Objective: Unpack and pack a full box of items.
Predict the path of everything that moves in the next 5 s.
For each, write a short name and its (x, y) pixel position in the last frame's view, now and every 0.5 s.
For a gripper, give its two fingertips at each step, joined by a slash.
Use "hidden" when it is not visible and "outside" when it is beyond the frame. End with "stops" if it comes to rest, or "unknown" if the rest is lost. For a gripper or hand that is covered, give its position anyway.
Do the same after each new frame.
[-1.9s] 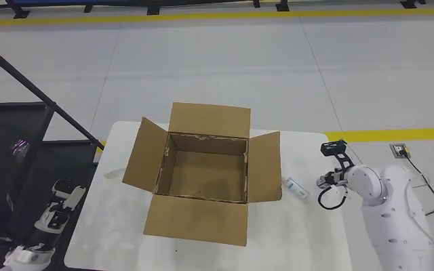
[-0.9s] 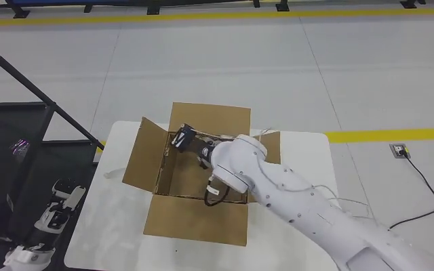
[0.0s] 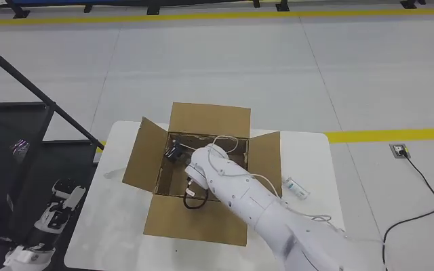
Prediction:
white bottle with blue label: (296, 188) (296, 188) (296, 188) hidden (296, 188) (296, 188) (295, 188) (299, 176) (301, 135) (227, 156) (216, 171)
robot's right gripper: (187, 182)/(207, 158) (171, 165)/(195, 134) (183, 158)/(211, 123) (271, 153)/(312, 132) (290, 188)/(321, 169) (288, 198)/(315, 179) (290, 197)/(305, 186) (295, 190)/(302, 185) (303, 134)/(314, 132) (226, 161)/(233, 155) (215, 180)/(227, 170)

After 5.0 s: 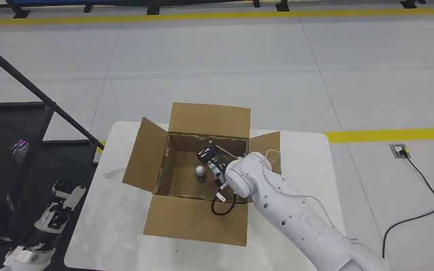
robot's left gripper: (70, 180)/(82, 189) (69, 179)/(83, 187) (93, 171)/(119, 180) (123, 165)/(150, 177) (150, 170)/(177, 187) (167, 175)/(193, 193) (161, 174)/(188, 187) (120, 176)/(144, 188) (135, 211)/(148, 238) (149, 222)/(158, 251) (158, 224)/(162, 249)
robot's right gripper: (215, 180)/(227, 170) (199, 175)/(229, 152) (191, 166)/(226, 141) (210, 154)/(240, 139) (281, 140)/(291, 144) (255, 159)/(264, 158) (218, 164)/(234, 160) (207, 169)/(227, 162) (201, 167)/(226, 159) stops

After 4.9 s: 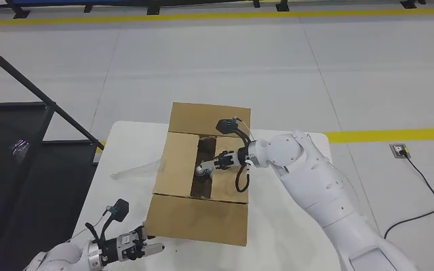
brown cardboard box: (203, 174) (203, 170) (205, 158) (206, 157) (206, 161) (205, 166) (204, 169) stops
robot's left gripper: (157, 224)/(163, 249) (157, 216)/(155, 240) (157, 191)/(156, 209) (162, 181)/(172, 189) (165, 180)/(176, 188) (168, 182)/(180, 192) (169, 184)/(184, 196) (170, 186)/(187, 198) (164, 180)/(181, 192) (120, 175)/(136, 180) (115, 179)/(130, 179)
robot's right gripper: (201, 166)/(225, 159) (205, 144)/(226, 141) (221, 126)/(240, 131) (243, 110)/(260, 125) (242, 106)/(247, 121) (241, 120)/(241, 131) (234, 134)/(236, 148) (229, 143)/(232, 156) (231, 148)/(236, 162) stops

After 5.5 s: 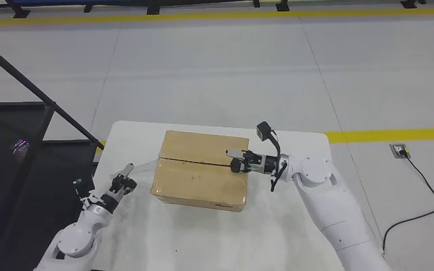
clear packing tape strip: (134, 169) (129, 164) (123, 159) (119, 151) (123, 135) (152, 141) (185, 159) (196, 169) stops
robot's left gripper: (131, 181)/(131, 164) (143, 178)/(141, 157) (142, 166)/(136, 147) (131, 153)/(127, 141) (138, 148)/(138, 140) (151, 150)/(155, 145) (160, 152)/(167, 148) (163, 154)/(170, 149) (162, 154)/(168, 149) (159, 157)/(163, 152) (154, 157)/(154, 152)
robot's right gripper: (227, 151)/(232, 164) (228, 153)/(233, 167) (229, 152)/(234, 167) (231, 153)/(234, 168) (235, 154)/(237, 168) (240, 155)/(240, 169) (243, 153)/(242, 167) (242, 158)/(242, 171) (241, 164)/(239, 175) (245, 163)/(241, 171) (240, 178)/(241, 171)

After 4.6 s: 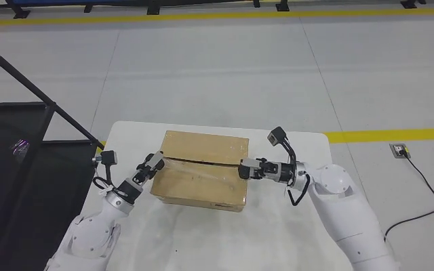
robot's left gripper: (158, 157)/(161, 152) (152, 156)/(150, 152) (133, 158)/(127, 152) (131, 163)/(126, 157) (132, 163)/(126, 157) (132, 162)/(125, 155) (133, 160)/(127, 152) (152, 153)/(153, 144) (162, 154)/(166, 144) stops
robot's right gripper: (243, 161)/(240, 169) (240, 177)/(241, 171) (216, 206)/(232, 173) (210, 206)/(231, 168) (213, 197)/(235, 166) (224, 173)/(225, 172) (224, 160)/(224, 159) (226, 157)/(226, 157) (228, 159)/(228, 159) (217, 173)/(240, 150) (224, 168)/(251, 148)

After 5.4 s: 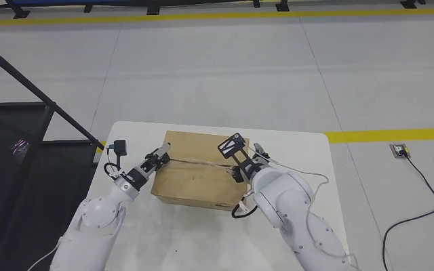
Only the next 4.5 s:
robot's left gripper: (164, 153)/(169, 143) (165, 154)/(170, 144) (160, 150)/(160, 140) (171, 155)/(172, 144) (177, 157)/(179, 145) (182, 156)/(184, 145) (186, 158)/(190, 146) (186, 159)/(191, 146) (184, 154)/(185, 144) (138, 151)/(129, 143)
robot's right gripper: (226, 173)/(261, 147) (227, 171)/(262, 147) (225, 172)/(260, 147) (228, 167)/(264, 143) (228, 164)/(264, 140) (229, 165)/(264, 141) (229, 165)/(264, 140) (233, 165)/(269, 142) (213, 161)/(250, 139) (190, 169)/(218, 146)

